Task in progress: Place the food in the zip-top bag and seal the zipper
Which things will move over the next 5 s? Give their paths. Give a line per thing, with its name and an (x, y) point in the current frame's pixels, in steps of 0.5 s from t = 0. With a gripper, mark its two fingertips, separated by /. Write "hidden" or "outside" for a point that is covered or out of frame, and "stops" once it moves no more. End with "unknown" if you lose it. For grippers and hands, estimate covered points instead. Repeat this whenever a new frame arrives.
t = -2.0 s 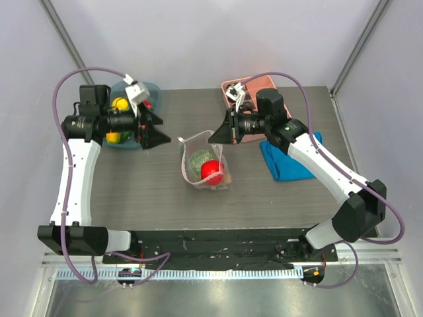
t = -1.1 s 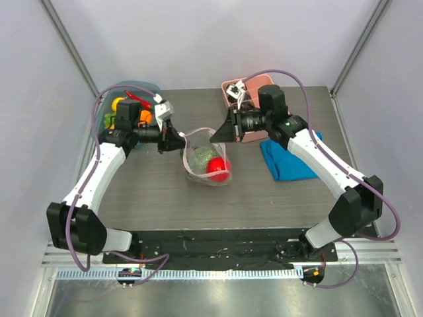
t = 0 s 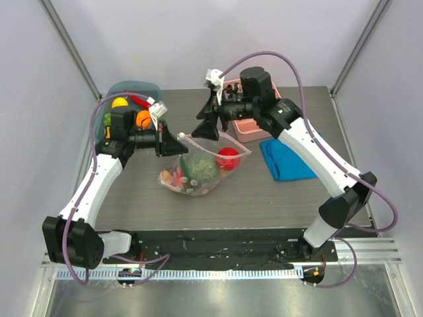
clear zip-top bag with pink zipper: (202, 164) (201, 166) (199, 168) (197, 169) (197, 169) (199, 168) (196, 165) (196, 163) (204, 164) (209, 166) (211, 167)
red tomato: (228, 158) (228, 157) (227, 157) (226, 159) (227, 165) (226, 168) (223, 164) (224, 164) (232, 165) stops
robot's left gripper: (189, 149)/(189, 150) (191, 151)/(191, 151) (190, 150)/(190, 150) (189, 149)/(189, 149) (184, 139)/(187, 147) (188, 136)/(191, 143) (189, 138)/(189, 138) (180, 124)/(180, 124) (176, 117)/(182, 127) (194, 129)/(198, 147) (199, 145)/(199, 146)
robot's right gripper: (193, 134)/(197, 117) (182, 139)/(183, 132) (188, 141)/(188, 139) (193, 142)/(193, 140) (197, 141)/(197, 139) (192, 140)/(192, 138) (192, 139)/(193, 138) (212, 144)/(212, 142) (223, 151)/(224, 149) (208, 147)/(209, 145) (207, 147)/(207, 145)

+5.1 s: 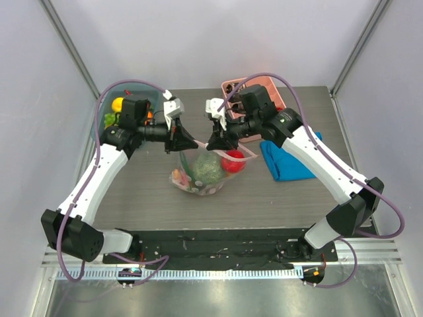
clear zip-top bag with pink zipper: (210, 167) (198, 163) (193, 157) (194, 158) (201, 162) (202, 164) (194, 154) (202, 131) stops
red tomato: (233, 161) (221, 156) (216, 151) (218, 147) (226, 151) (226, 159) (214, 162) (204, 146) (199, 143) (196, 143) (193, 144)
green netted melon: (208, 168) (198, 163) (193, 157) (196, 158) (202, 162) (201, 165) (192, 161) hidden hidden hidden (205, 135)
robot's left gripper: (198, 144)/(198, 144) (186, 135)/(186, 135) (180, 131)/(180, 131) (185, 132)/(185, 132) (193, 139)/(193, 139) (194, 138)/(194, 138) (164, 108)/(176, 110) (179, 122)/(193, 131) (186, 127)/(200, 135) (187, 124)/(198, 129) (197, 128)/(197, 129)
robot's right gripper: (207, 147)/(208, 145) (222, 148)/(223, 146) (239, 152)/(239, 150) (232, 153)/(234, 137) (211, 147)/(214, 132) (209, 145)/(209, 145) (205, 135)/(205, 135) (199, 120)/(199, 120) (197, 119)/(197, 119) (197, 119)/(197, 119) (201, 120)/(201, 121)

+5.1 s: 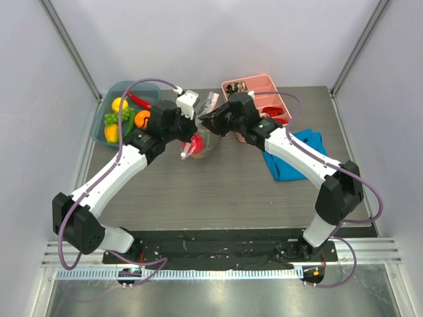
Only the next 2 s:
clear zip-top bag with pink zipper: (202, 129) (198, 123) (199, 138) (204, 173) (204, 174)
red tomato: (193, 144) (186, 126) (183, 147) (184, 188) (184, 190)
green netted melon: (205, 135) (198, 122) (202, 138) (207, 176) (208, 178)
robot's left gripper: (196, 128)/(196, 128) (190, 110)/(190, 110) (195, 142)/(195, 142) (197, 193)/(201, 202) (184, 120)/(200, 136)
robot's right gripper: (202, 118)/(204, 122) (230, 90)/(240, 105) (241, 93)/(251, 104) (240, 109)/(251, 118) (242, 114)/(256, 119)

